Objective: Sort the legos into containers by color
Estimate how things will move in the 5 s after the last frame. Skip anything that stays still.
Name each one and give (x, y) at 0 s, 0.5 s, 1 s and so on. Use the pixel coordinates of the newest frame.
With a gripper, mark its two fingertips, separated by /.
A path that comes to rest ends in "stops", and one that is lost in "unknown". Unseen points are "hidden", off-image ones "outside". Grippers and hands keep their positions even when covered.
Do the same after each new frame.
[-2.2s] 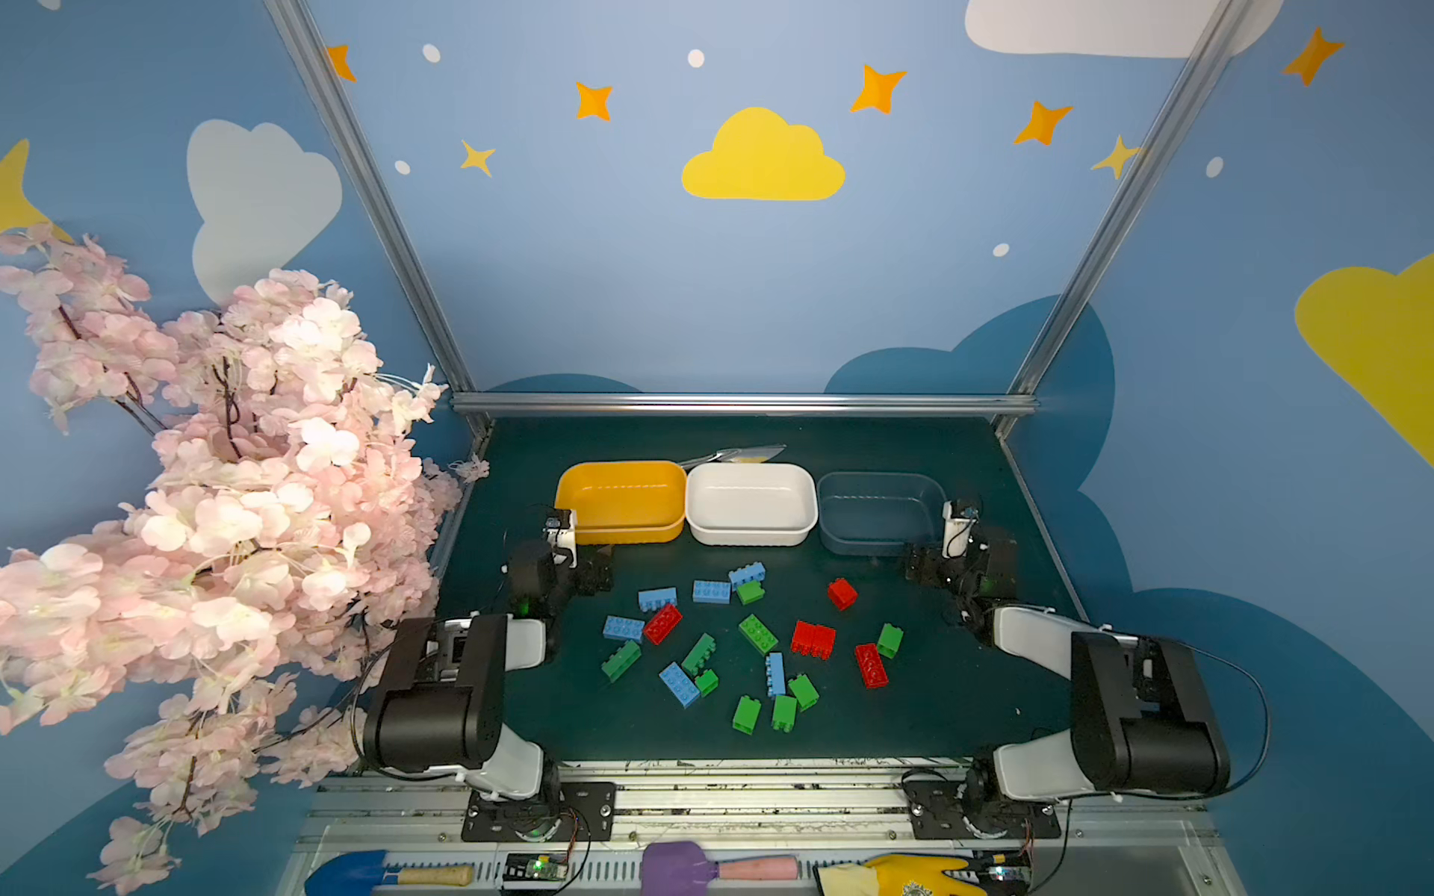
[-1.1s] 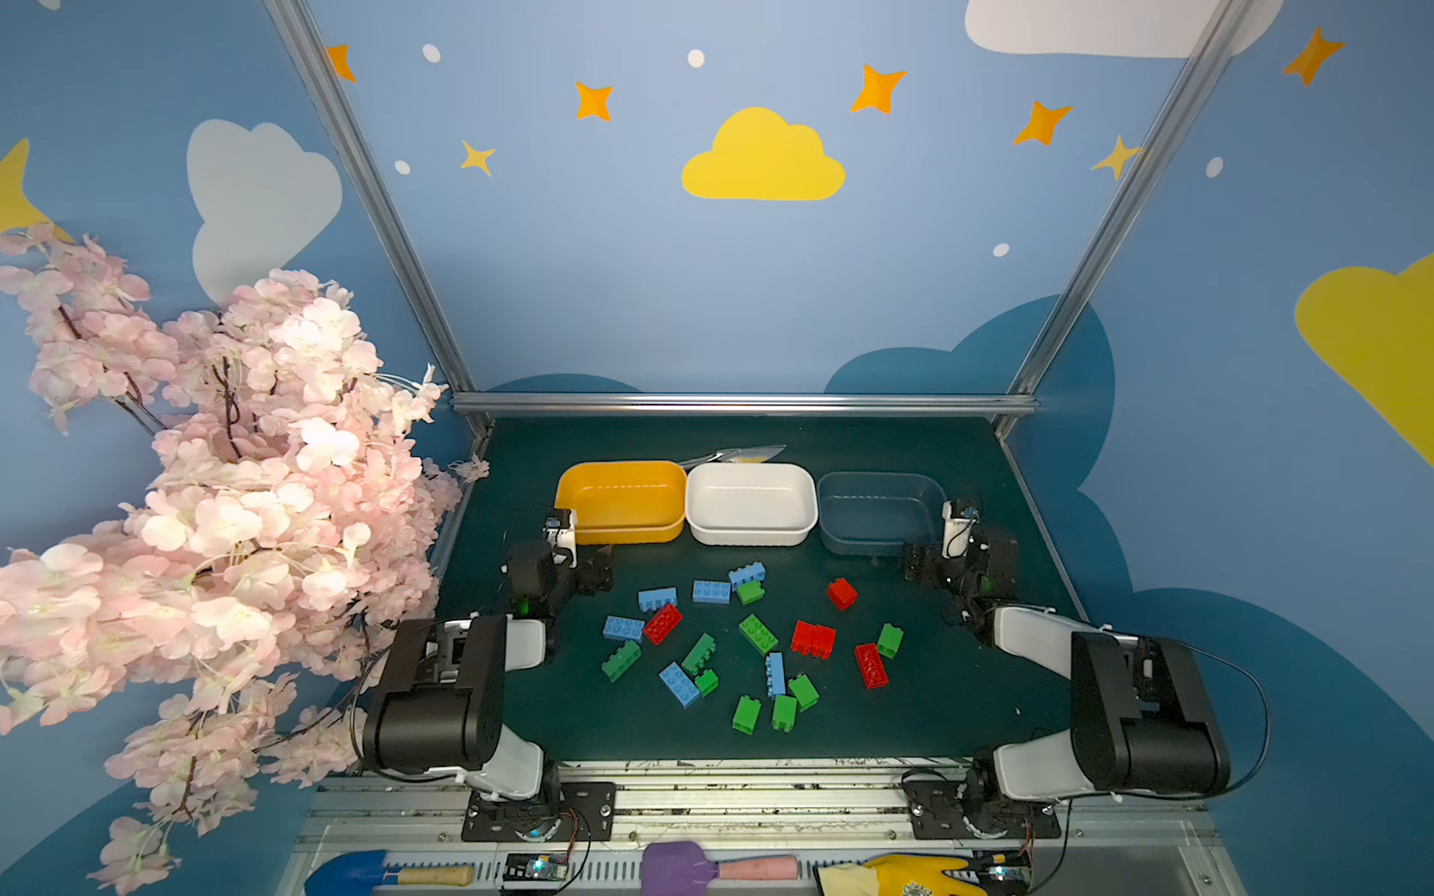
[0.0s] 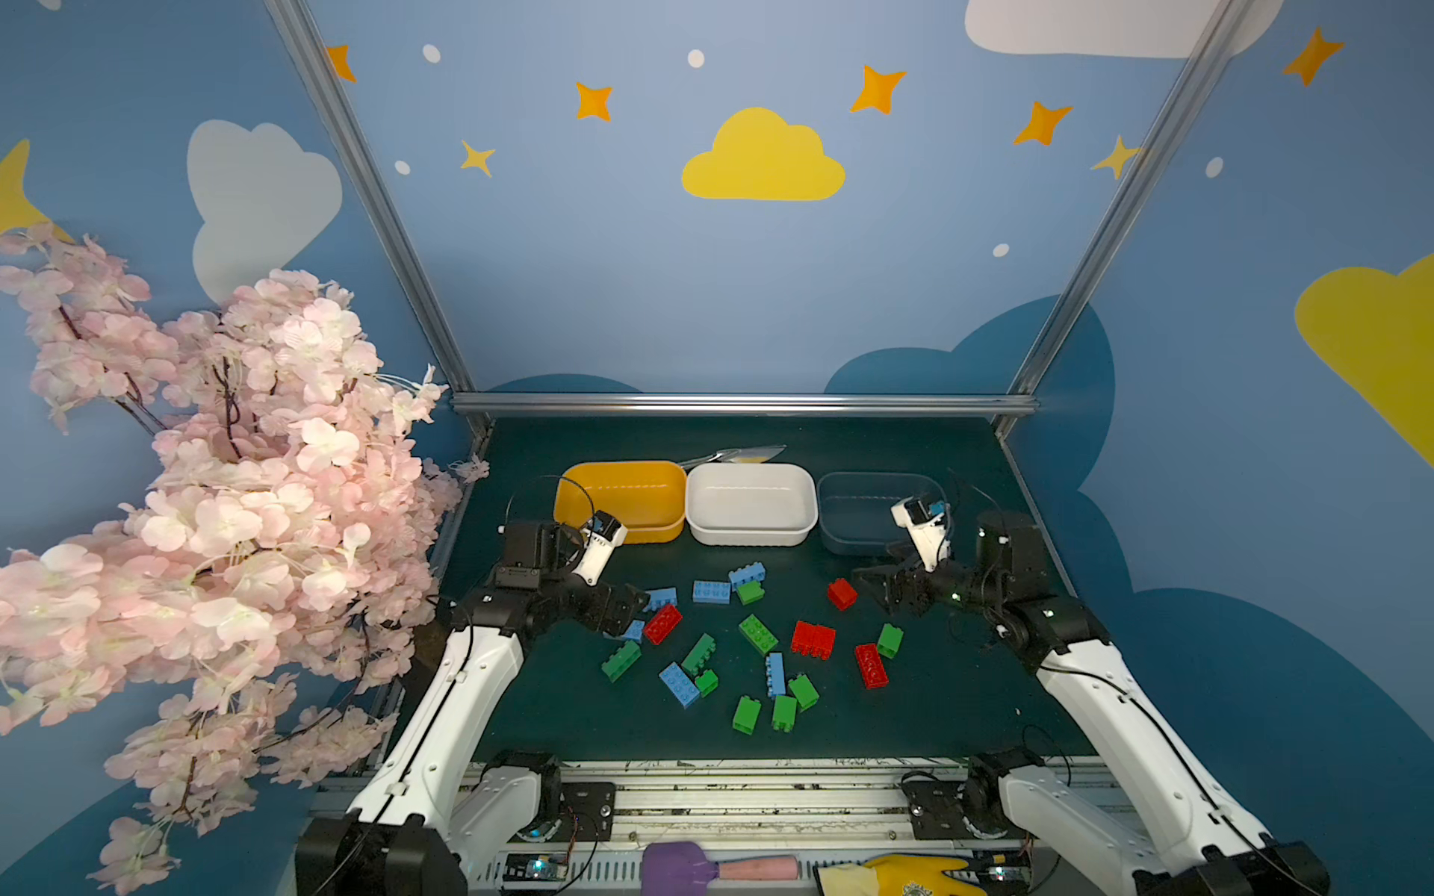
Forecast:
blue lego brick: (656, 598) (656, 598) (656, 598) (658, 595) hidden hidden hidden (594, 513) hidden (592, 511) (592, 511)
left gripper: (641, 623)/(650, 596) (645, 619)/(651, 591) (650, 615)/(653, 587) (655, 608)/(656, 585) (645, 562)/(647, 542) (625, 524)/(616, 514) (613, 509)/(587, 507) (616, 531)/(575, 533) (618, 600)/(585, 617) (635, 617)/(606, 638) (638, 597)/(618, 614)
right gripper: (863, 600)/(856, 571) (846, 612)/(840, 585) (833, 624)/(828, 597) (825, 629)/(821, 603) (818, 620)/(815, 594) (809, 612)/(807, 589) stops

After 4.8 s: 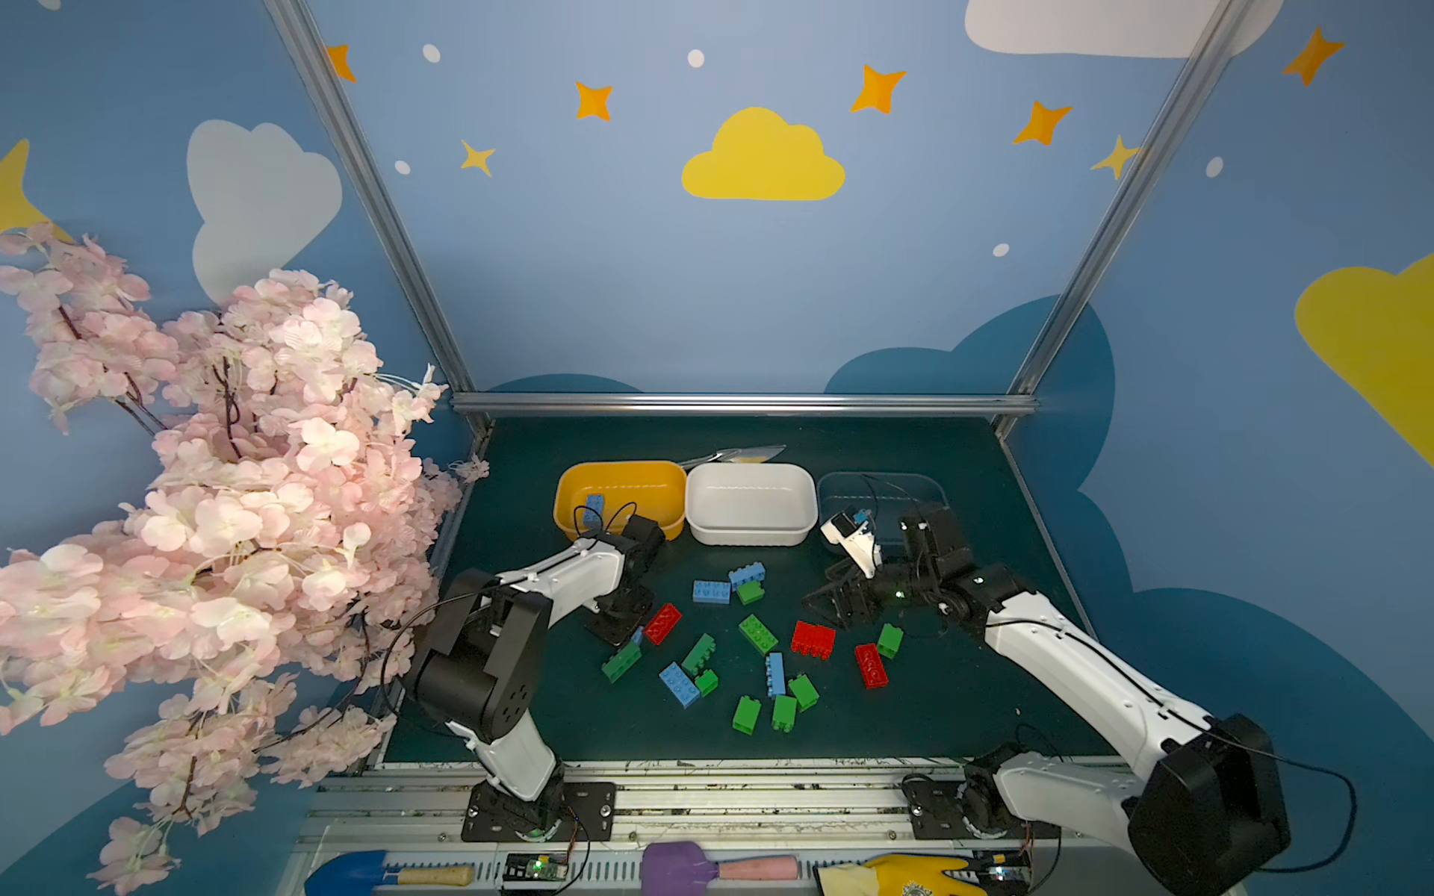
blue lego brick: (627, 629) (631, 568) (625, 542) (616, 526) (609, 513) hidden (609, 513) (609, 513) (609, 513) hidden hidden
long green lego brick: (621, 661) (621, 661) (621, 661) (621, 661) (621, 661) (621, 661) (621, 661) (621, 661) (621, 659) (672, 558) (708, 507)
left gripper: (636, 620)/(616, 638) (640, 561)/(620, 577) (637, 534)/(612, 545) (633, 516)/(602, 521) (633, 509)/(596, 509) (645, 559)/(601, 558) (641, 652)/(594, 650) (636, 659)/(598, 656) (632, 659)/(607, 656) (683, 560)/(659, 560) (719, 508)/(696, 508)
right gripper: (802, 616)/(800, 594) (812, 607)/(807, 584) (812, 602)/(808, 580) (810, 599)/(806, 578) (809, 596)/(805, 576) (810, 597)/(807, 577) (815, 604)/(811, 584) (816, 616)/(811, 596) (818, 618)/(813, 598) (820, 600)/(816, 580) (826, 584)/(821, 565)

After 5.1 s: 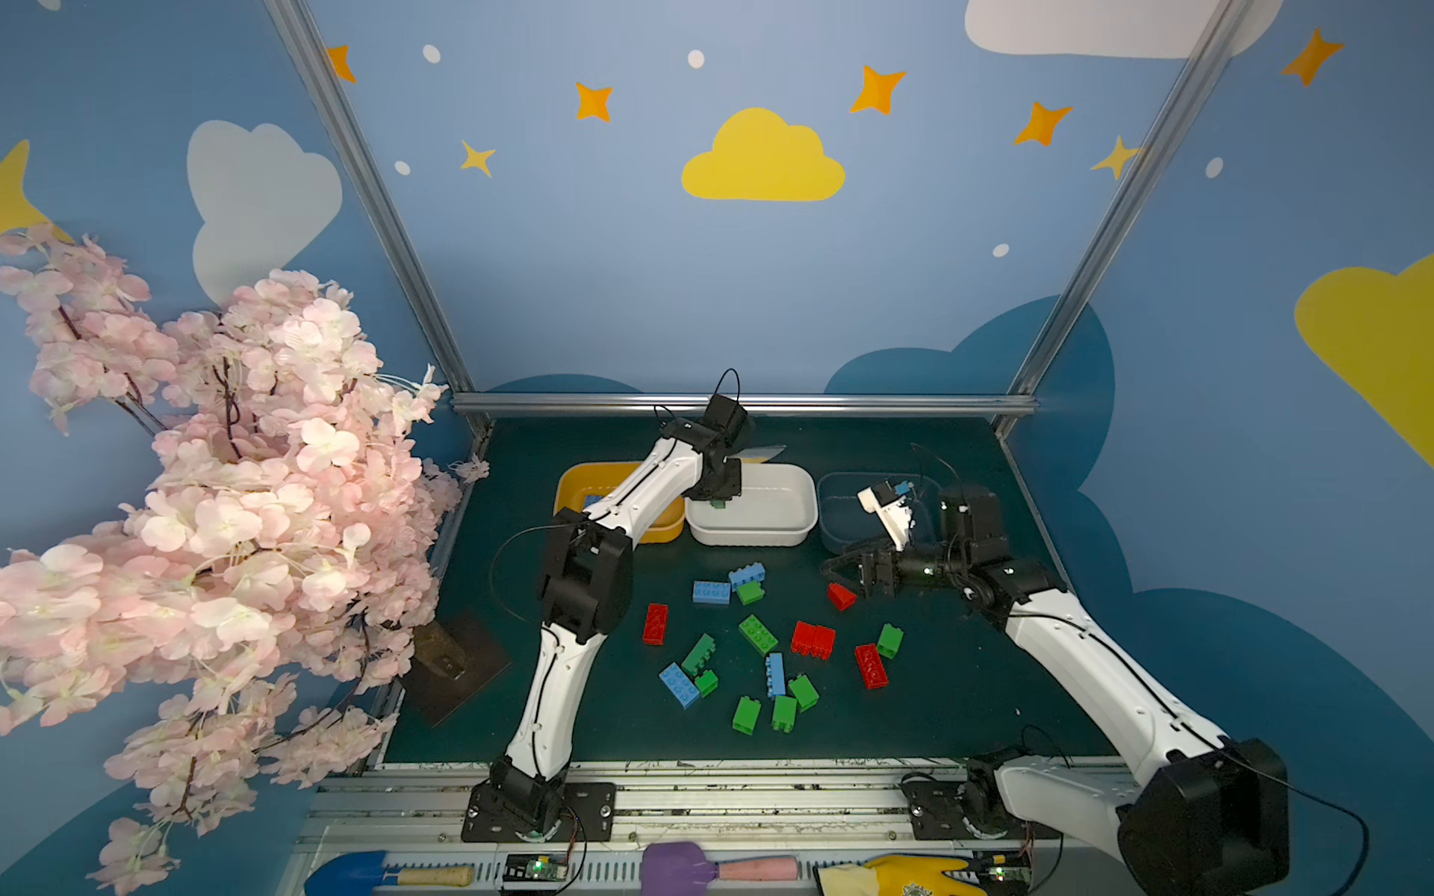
red lego brick: (654, 623) (654, 623) (654, 623) (654, 623) (686, 594) (740, 545) (800, 514) (833, 505) (836, 517) stops
left gripper: (726, 497)/(704, 497) (730, 502)/(693, 502) (709, 550)/(667, 548) (673, 628)/(633, 626) (701, 595)/(672, 594) (752, 545)/(729, 545) (812, 512)/(789, 512) (846, 496)/(817, 497) (838, 501)/(800, 502) (782, 550)/(741, 553) (690, 661)/(643, 672)
right gripper: (827, 580)/(822, 562) (831, 578)/(827, 560) (830, 584)/(826, 566) (828, 601)/(824, 581) (842, 599)/(837, 577) (859, 592)/(855, 567) (874, 575)/(869, 552) (881, 567)/(876, 544) (881, 569)/(876, 546) (874, 580)/(870, 556) (858, 598)/(854, 573)

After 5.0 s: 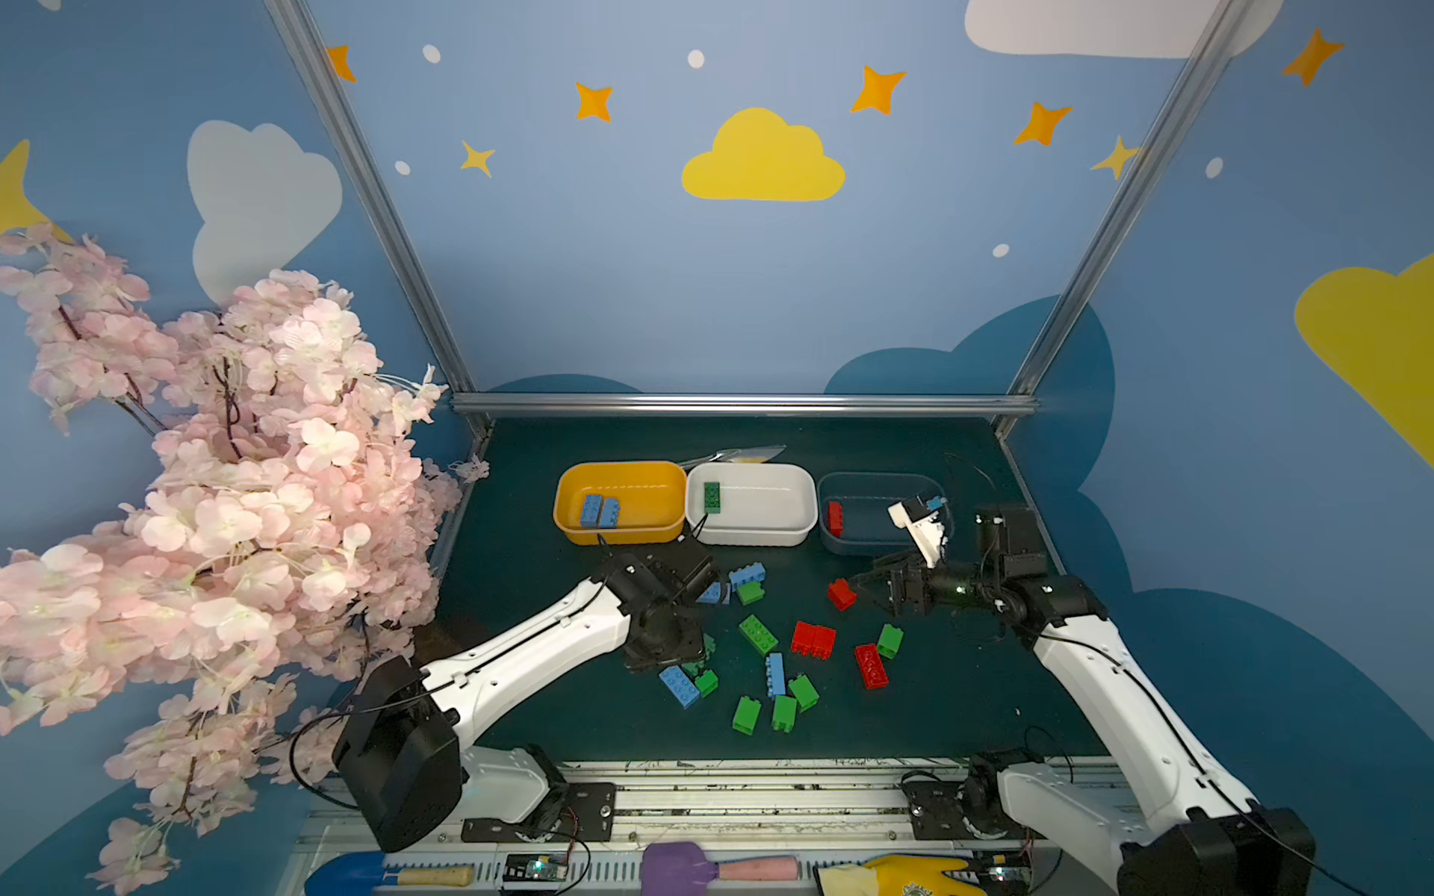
blue lego brick: (679, 683) (679, 683) (679, 683) (670, 659) (650, 561) (630, 508) (623, 506) (623, 504) hidden hidden (623, 504)
left gripper: (690, 661)/(643, 672) (695, 674)/(654, 692) (692, 676)/(661, 692) (683, 656)/(657, 663) (663, 560)/(639, 562) (642, 506)/(619, 505) (636, 504)/(612, 502) (648, 486)/(609, 484) (673, 536)/(653, 522) (698, 586)/(697, 559) (708, 605)/(710, 578)

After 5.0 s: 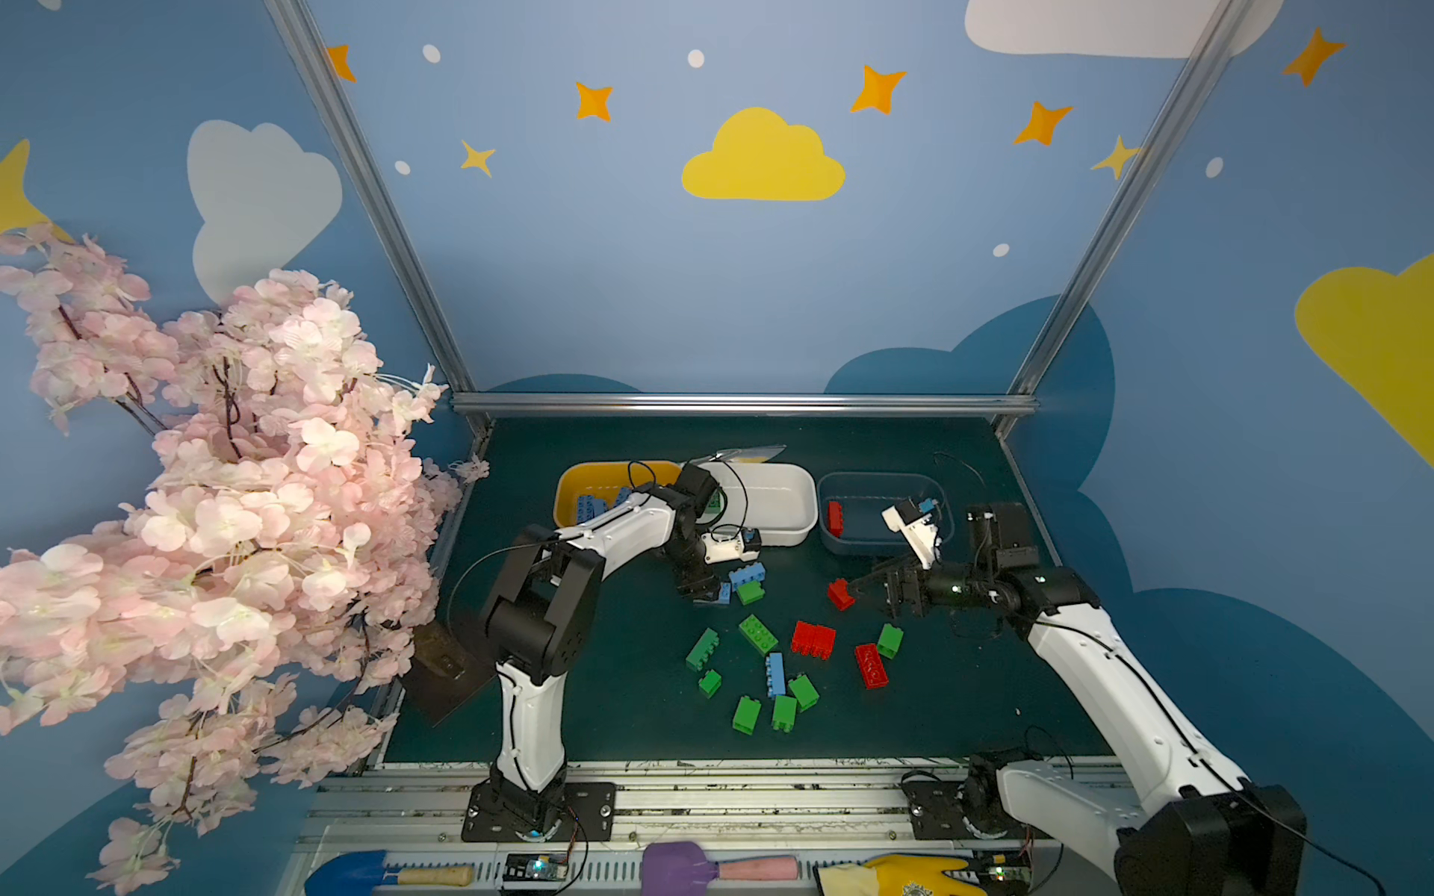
blue lego brick: (710, 591) (711, 584) (713, 549) (669, 521) (630, 498) (611, 492) stops
left gripper: (708, 605)/(710, 578) (710, 595)/(710, 573) (708, 560)/(710, 540) (673, 523)/(663, 514) (642, 491)/(622, 492) (629, 485)/(602, 487) (642, 499)/(604, 499) (693, 571)/(652, 568) (714, 629)/(676, 621) (713, 656)/(686, 643) (724, 596)/(704, 587)

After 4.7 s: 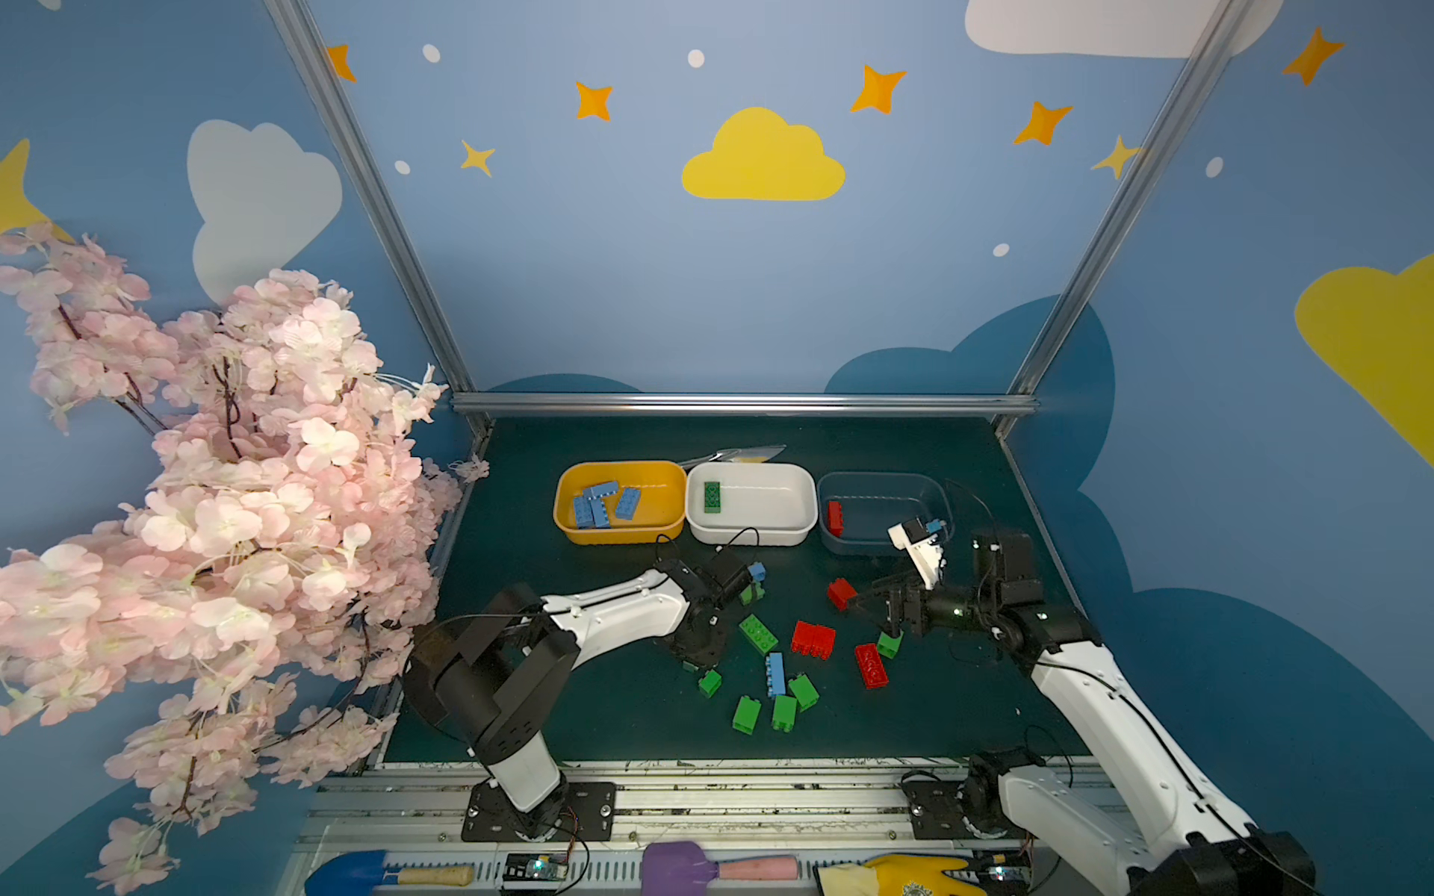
long green lego brick: (699, 652) hidden hidden (751, 504) (751, 504) (751, 504) (751, 504) (751, 504) (751, 504) (751, 504) hidden
left gripper: (710, 661)/(690, 647) (731, 564)/(711, 556) (749, 500)/(729, 497) (753, 498)/(724, 494) (745, 568)/(705, 561) (730, 664)/(691, 650) (723, 688)/(694, 674) (735, 642)/(712, 630) (741, 566)/(719, 558) (745, 497)/(720, 493) (751, 516)/(716, 508)

